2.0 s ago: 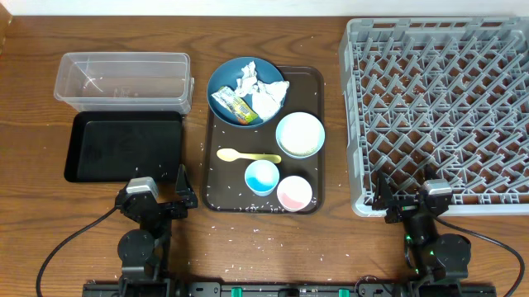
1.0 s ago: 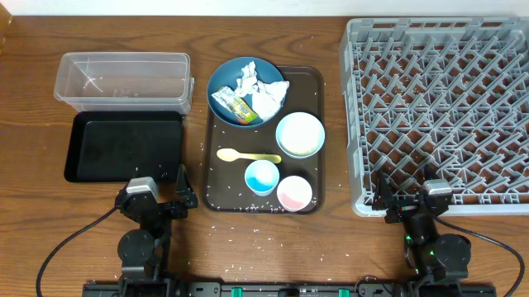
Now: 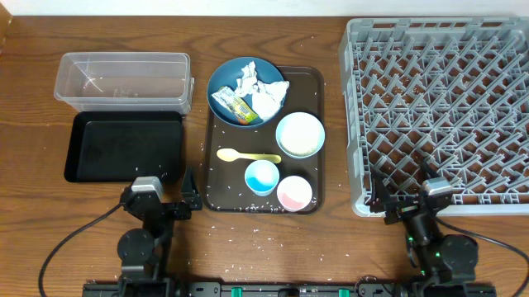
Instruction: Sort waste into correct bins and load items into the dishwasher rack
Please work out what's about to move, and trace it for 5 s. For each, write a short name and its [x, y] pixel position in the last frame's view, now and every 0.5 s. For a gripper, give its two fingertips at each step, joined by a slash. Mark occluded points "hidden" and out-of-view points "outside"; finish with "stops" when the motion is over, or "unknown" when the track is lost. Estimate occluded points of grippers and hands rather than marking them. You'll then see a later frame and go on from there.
crumpled white napkin: [262, 91] [262, 91] [262, 91] [262, 91] [260, 98] [235, 82] [176, 59] [141, 83] stops
yellow-green snack wrapper: [234, 106] [234, 106] [234, 106] [234, 106] [237, 108] [240, 106] [246, 97] [255, 92] [255, 92] [256, 92] [262, 94]
robot's left gripper: [146, 171]/[187, 167] [147, 102]/[193, 99] [220, 59]/[260, 60] [230, 84]/[266, 80] [246, 96]/[258, 96] [241, 68]/[242, 68] [146, 57]/[151, 53] [144, 71]/[173, 53] [233, 85]/[263, 75] [242, 90]/[265, 83] [255, 87]/[256, 87]
robot's right gripper: [374, 171]/[417, 161] [374, 135]/[420, 122] [368, 124]/[410, 116] [367, 129]/[409, 122] [367, 130]/[409, 123] [367, 130]/[409, 123] [366, 129]/[407, 122] [364, 129]/[405, 123] [364, 131]/[405, 125] [364, 135]/[404, 130] [364, 135]/[404, 130]

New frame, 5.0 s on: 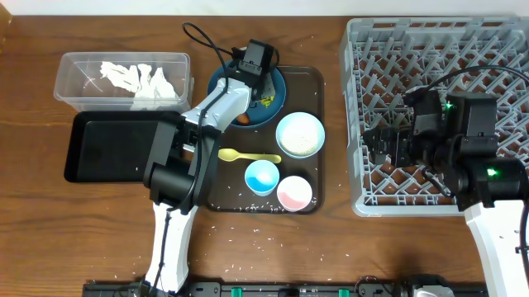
yellow-green snack wrapper: [262, 94] [194, 67] [154, 82] hidden [145, 94] [145, 94] [145, 94] [145, 94] [145, 94] [145, 94] hidden
orange carrot: [235, 106] [235, 106] [235, 106] [235, 106] [235, 106] [237, 108] [202, 126] [167, 144] [143, 153] [152, 140] [157, 130]
robot's left gripper: [255, 88]/[256, 87] [189, 43]/[190, 42] [131, 84]/[154, 63] [192, 82]/[219, 61] [227, 105]/[249, 90] [234, 104]/[239, 101] [223, 91]/[227, 88] [126, 120]/[129, 116] [135, 164]/[139, 154] [135, 130]/[147, 112] [184, 90]/[209, 80]
robot's right gripper: [364, 135]/[404, 130] [363, 135]/[404, 130] [363, 134]/[404, 128] [363, 133]/[404, 128] [363, 135]/[403, 130] [363, 136]/[403, 131] [363, 135]/[403, 130] [363, 134]/[404, 128] [363, 134]/[404, 128] [363, 133]/[404, 127] [364, 99]/[403, 95]

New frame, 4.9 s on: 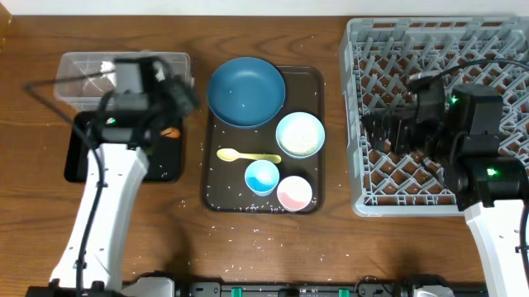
dark blue plate: [246, 92] [246, 92] [246, 92] [245, 92] [244, 93] [288, 66] [401, 28] [481, 39] [490, 48] [484, 43] [493, 53]
robot's left gripper: [174, 100]/[196, 87] [186, 99]/[213, 90] [164, 117]/[192, 106] [154, 119]/[181, 107] [156, 119]/[183, 108] [155, 119]/[183, 108] [153, 120]/[185, 107] [154, 115]/[185, 102] [154, 109]/[185, 95] stops
robot's right gripper: [363, 113]/[403, 108] [326, 70]/[361, 64] [277, 62]/[297, 62] [275, 86]/[282, 87] [278, 94]/[278, 94] [296, 67]/[296, 67] outside outside outside outside [504, 39]/[525, 27]

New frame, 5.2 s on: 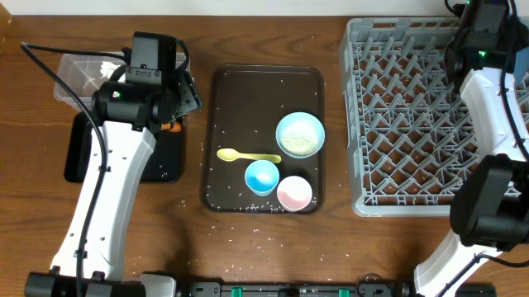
dark blue plate: [496, 56] [479, 59] [451, 75] [436, 82] stops
robot's left gripper: [154, 107]/[186, 93] [155, 107]/[186, 93] [155, 107]/[186, 93] [154, 108]/[186, 93] [154, 108]/[186, 94] [165, 114]/[197, 103] [215, 97]/[247, 93] [300, 131]/[325, 142] [306, 145]/[327, 157] [307, 149]/[318, 156] [313, 143]/[313, 144]
robot's right gripper: [494, 48]/[527, 32] [456, 74]/[502, 60] [424, 56]/[470, 42] [336, 56]/[364, 50] [300, 116]/[325, 110] [307, 114]/[330, 111] [314, 108]/[343, 107] [422, 50]/[460, 60] [427, 55]/[464, 66] stops

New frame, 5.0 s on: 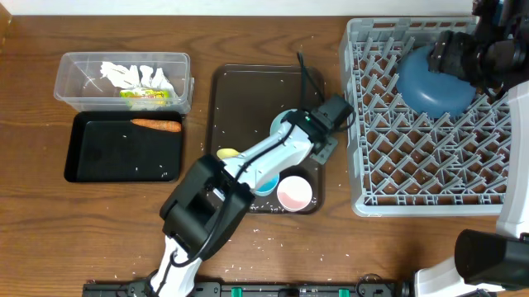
light blue bowl: [294, 132] [222, 99] [126, 138] [129, 134] [131, 130] [133, 127] [135, 123] [211, 97] hidden [269, 114] [271, 118]
white rice: hidden hidden [123, 144] [125, 149] [126, 153] stops
robot's left gripper: [313, 141]/[313, 142] [234, 97]/[235, 97] [141, 121]/[141, 120] [124, 112]/[124, 111] [119, 112]/[119, 111] [122, 114]/[121, 114] [119, 108]/[118, 108] [232, 92]/[233, 92] [275, 116]/[276, 117] [282, 121]/[283, 122] [243, 90]/[266, 91]
robot's right gripper: [429, 56]/[465, 66] [429, 57]/[465, 67] [428, 59]/[465, 68] [429, 59]/[465, 68] [429, 59]/[466, 68] [428, 59]/[468, 69] [427, 59]/[468, 68] [424, 59]/[465, 68] [401, 62]/[441, 67] [384, 65]/[423, 67] [362, 57]/[400, 57]

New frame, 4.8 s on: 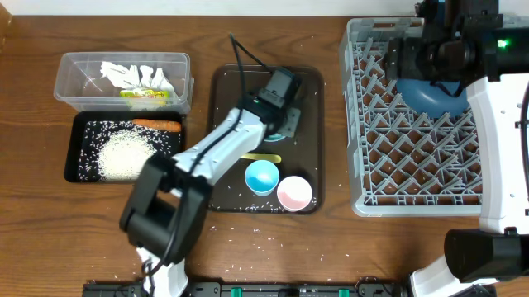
light blue bowl: [271, 118] [271, 118] [271, 118] hidden hidden hidden [405, 54] [391, 63] [377, 72] hidden [372, 76]
robot's left gripper: [272, 113]/[291, 118] [164, 87]/[192, 79] [142, 103]/[172, 90] [142, 103]/[173, 90] [138, 105]/[176, 89] stops
robot's right gripper: [382, 61]/[421, 63] [307, 81]/[335, 79] [283, 115]/[289, 114] [313, 94]/[313, 94] [458, 27]/[458, 27] [432, 45]/[432, 45] [418, 47]/[418, 47] [397, 59]/[402, 56] [369, 86]/[391, 64] [332, 90]/[365, 69] [292, 151]/[312, 143]

